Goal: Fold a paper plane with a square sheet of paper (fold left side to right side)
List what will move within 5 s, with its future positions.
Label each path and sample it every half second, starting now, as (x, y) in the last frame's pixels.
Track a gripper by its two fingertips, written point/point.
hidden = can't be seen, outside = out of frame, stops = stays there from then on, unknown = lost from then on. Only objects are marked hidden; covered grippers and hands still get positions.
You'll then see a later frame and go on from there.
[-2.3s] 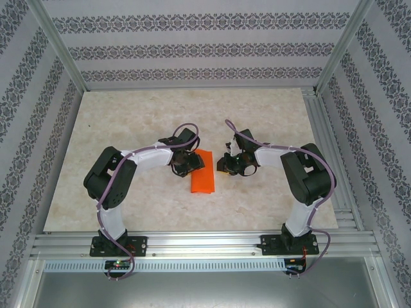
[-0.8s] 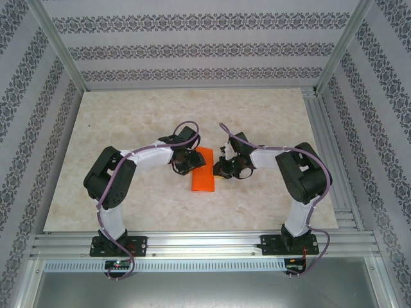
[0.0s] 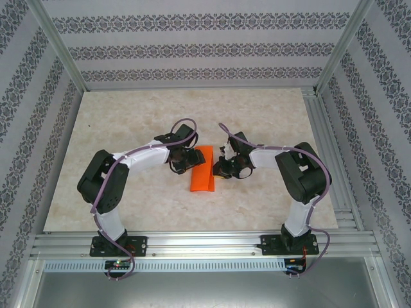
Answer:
robot's left gripper: (188, 169)/(201, 163) (188, 169)/(200, 163) (188, 168)/(200, 163) (188, 169)/(200, 164) (188, 170)/(200, 164) (188, 170)/(200, 164) (186, 167)/(198, 161) (182, 163)/(194, 157) (184, 167)/(195, 163) (188, 169)/(197, 165) (191, 170)/(198, 167)
robot's right gripper: (212, 175)/(213, 176) (213, 170)/(216, 172) (206, 169)/(210, 172) (207, 171)/(212, 175) (197, 184)/(202, 188) (198, 185)/(202, 188) (201, 184)/(201, 184) (208, 183)/(208, 183) stops

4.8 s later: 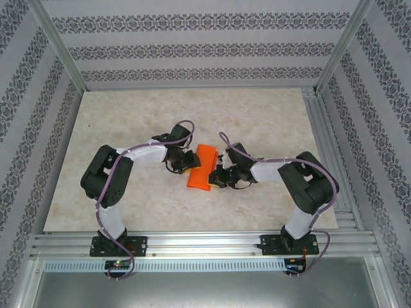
robot's left gripper: (190, 170)/(198, 167) (191, 169)/(198, 166) (192, 167)/(200, 163) (194, 169)/(202, 166) (194, 168)/(203, 165) (195, 169)/(204, 165) stops
robot's right gripper: (207, 183)/(207, 183) (208, 182)/(210, 184) (219, 176)/(223, 178) (223, 178)/(228, 180) (224, 178)/(228, 180) (224, 178)/(228, 180) (224, 178)/(228, 180) (219, 174)/(223, 176) (218, 175)/(221, 177) (215, 174)/(216, 174) (214, 171)/(215, 172)

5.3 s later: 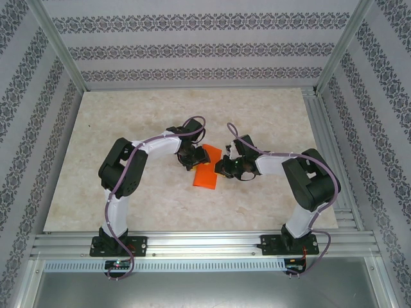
robot's left gripper: (197, 168)/(206, 164) (197, 168)/(206, 164) (197, 168)/(206, 164) (192, 157)/(203, 153) (204, 163)/(207, 161) (201, 166)/(203, 166) (201, 167)/(203, 167) (202, 167)/(203, 167) (202, 167)/(203, 167) (201, 169)/(203, 168) (197, 179)/(199, 179)
robot's right gripper: (214, 172)/(215, 173) (213, 171)/(214, 172) (214, 173)/(215, 174) (214, 173)/(215, 174) (214, 173)/(215, 174) (214, 174)/(215, 174) (213, 173)/(215, 174) (206, 146)/(207, 147) (203, 152)/(204, 153) stops

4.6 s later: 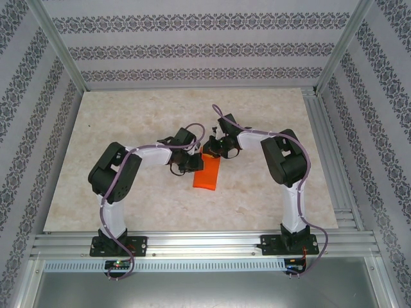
robot's left gripper: (201, 170)/(202, 170) (198, 181)/(199, 181) (191, 193)/(193, 193) (203, 173)/(205, 173) (202, 178)/(204, 178) (204, 177)/(205, 177) (204, 177)/(205, 177) (205, 172)/(207, 171) (203, 168)/(205, 168) (198, 163)/(200, 162) (188, 158)/(191, 157)
robot's right gripper: (203, 154)/(204, 154) (203, 154)/(204, 155) (203, 155)/(204, 155) (203, 154)/(204, 155) (203, 153)/(205, 154) (218, 152)/(220, 153) (212, 182)/(214, 183) stops

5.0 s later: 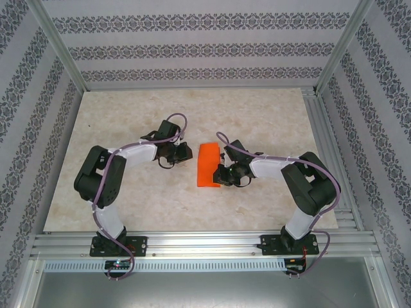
robot's left gripper: (189, 158)/(191, 157) (202, 155)/(204, 154) (204, 150)/(206, 150) (204, 150)/(206, 149) (204, 150)/(206, 149) (204, 150)/(206, 149) (203, 151)/(205, 151) (203, 160)/(205, 160) (197, 163)/(199, 162) (202, 155)/(204, 154) (203, 157)/(205, 157)
robot's right gripper: (214, 182)/(216, 183) (214, 182)/(216, 183) (214, 182)/(216, 183) (215, 179)/(218, 180) (213, 145)/(215, 146) (214, 152)/(215, 153) stops

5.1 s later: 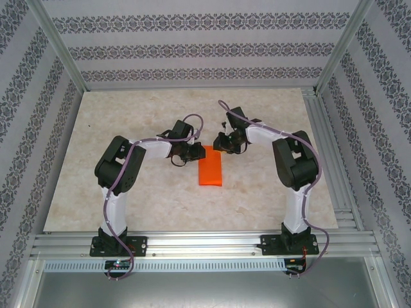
robot's left gripper: (203, 157)/(205, 157) (203, 157)/(205, 157) (203, 156)/(205, 156) (203, 152)/(205, 151) (202, 143)/(205, 142) (186, 129)/(191, 128) (192, 170)/(197, 170) (193, 166)/(199, 166) (193, 167)/(199, 166) (199, 169)/(206, 171) (213, 181)/(222, 186)
robot's right gripper: (215, 149)/(219, 151) (209, 169)/(212, 170) (213, 177)/(216, 177) (214, 177)/(216, 178) (213, 177)/(216, 177) (213, 169)/(220, 170) (219, 166)/(226, 169) (217, 168)/(224, 172) (216, 166)/(221, 170) (214, 156)/(219, 159) (215, 153)/(218, 155)

